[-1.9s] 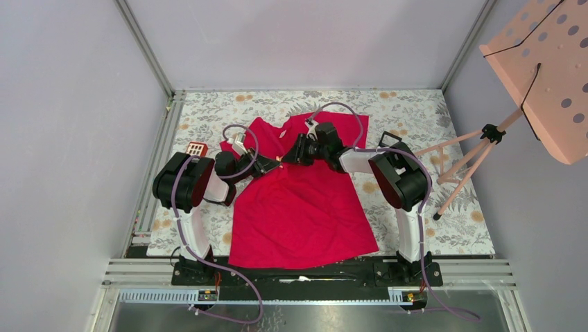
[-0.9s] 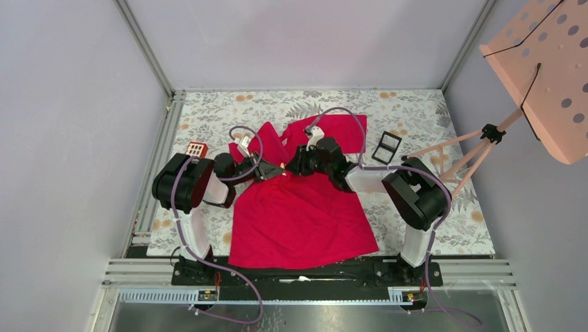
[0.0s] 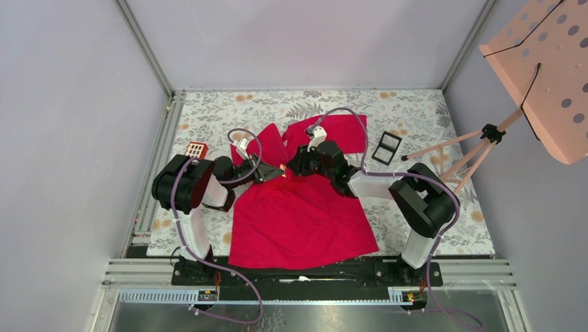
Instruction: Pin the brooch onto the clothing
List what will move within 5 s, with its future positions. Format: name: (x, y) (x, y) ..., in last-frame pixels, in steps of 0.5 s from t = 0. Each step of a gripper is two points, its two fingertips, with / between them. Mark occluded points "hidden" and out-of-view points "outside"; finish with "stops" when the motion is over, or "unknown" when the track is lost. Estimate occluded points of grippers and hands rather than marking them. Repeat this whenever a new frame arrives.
gold-orange brooch: (283, 170) (280, 171) (279, 172) (279, 173) (280, 175) (280, 175) (280, 175) (272, 172) (258, 163) (262, 159) (263, 159)
robot's left gripper: (284, 171)/(284, 171) (282, 173)/(282, 172) (264, 166)/(279, 166) (226, 153)/(249, 145) (224, 162)/(240, 157) (227, 166)/(242, 163) (235, 166)/(240, 165) (225, 161)/(225, 161) (207, 143)/(207, 143) (193, 137)/(193, 136) (198, 124)/(216, 116)
robot's right gripper: (288, 163)/(293, 162) (287, 159)/(296, 156) (305, 160)/(317, 158) (324, 174)/(339, 171) (331, 169)/(347, 167) (332, 171)/(347, 170) (332, 159)/(347, 160) (341, 144)/(354, 145) (355, 149)/(369, 150) (356, 146)/(370, 147) (349, 146)/(364, 148)

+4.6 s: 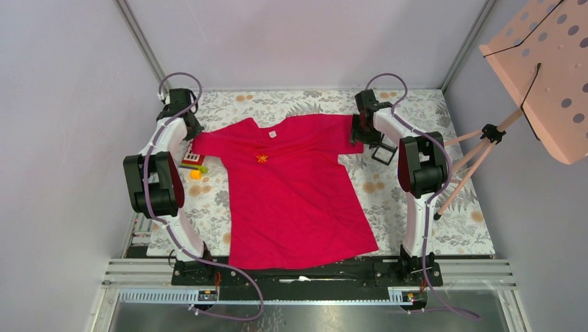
robot's left gripper: (192, 136)/(194, 135) (208, 117)/(226, 109) (265, 118)/(281, 114) (282, 125)/(291, 123) (286, 129)/(296, 126) (292, 124)/(301, 120) (300, 119)/(308, 114) (295, 115)/(310, 108) (259, 107)/(278, 99) (251, 131)/(267, 121) (244, 132)/(260, 121)
robot's right gripper: (355, 146)/(370, 147) (347, 145)/(362, 147) (338, 134)/(353, 138) (338, 145)/(351, 149) (339, 139)/(353, 144) (338, 140)/(352, 145) (339, 144)/(353, 149) (342, 157)/(358, 161) (333, 148)/(344, 154) (331, 148)/(342, 154) (333, 154)/(336, 156)

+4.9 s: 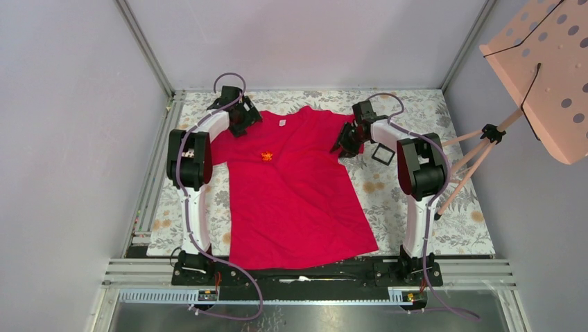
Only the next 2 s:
robot's left gripper: (245, 132)/(260, 121) (243, 130)/(257, 118) (240, 128)/(254, 116) (237, 128)/(255, 116) (212, 107)/(236, 96)
robot's right gripper: (331, 152)/(338, 156) (334, 148)/(334, 148) (344, 144)/(344, 144) (338, 134)/(353, 142) (363, 129)/(386, 133)

